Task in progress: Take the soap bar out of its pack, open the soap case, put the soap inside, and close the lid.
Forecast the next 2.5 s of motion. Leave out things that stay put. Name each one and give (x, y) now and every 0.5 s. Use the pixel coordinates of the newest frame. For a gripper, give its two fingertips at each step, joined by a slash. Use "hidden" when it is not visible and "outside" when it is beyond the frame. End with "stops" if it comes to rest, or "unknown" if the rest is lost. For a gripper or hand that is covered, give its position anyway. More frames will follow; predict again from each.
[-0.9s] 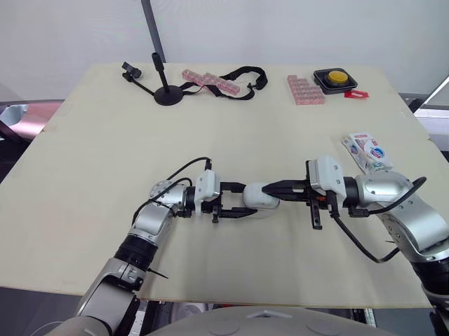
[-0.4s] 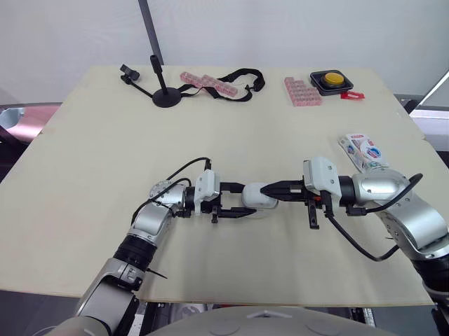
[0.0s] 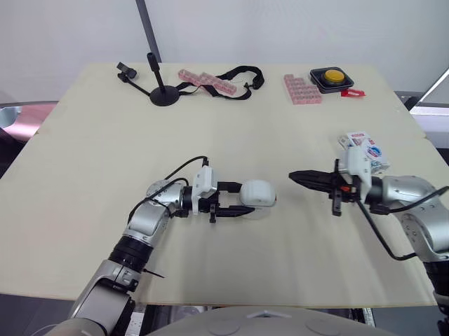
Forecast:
white soap case: (257, 199) (246, 203) (242, 224) (242, 220) (239, 219) (246, 220)
left gripper: (254, 188)/(255, 209) (243, 195)/(246, 205) (241, 218)/(244, 219) (243, 216)/(248, 216) (227, 207)/(234, 210) (194, 164)/(208, 186)
right gripper: (288, 174)/(288, 176) (303, 181)/(300, 209) (297, 176)/(294, 215) (295, 181)/(295, 220) (295, 185)/(295, 224) (316, 178)/(303, 205)

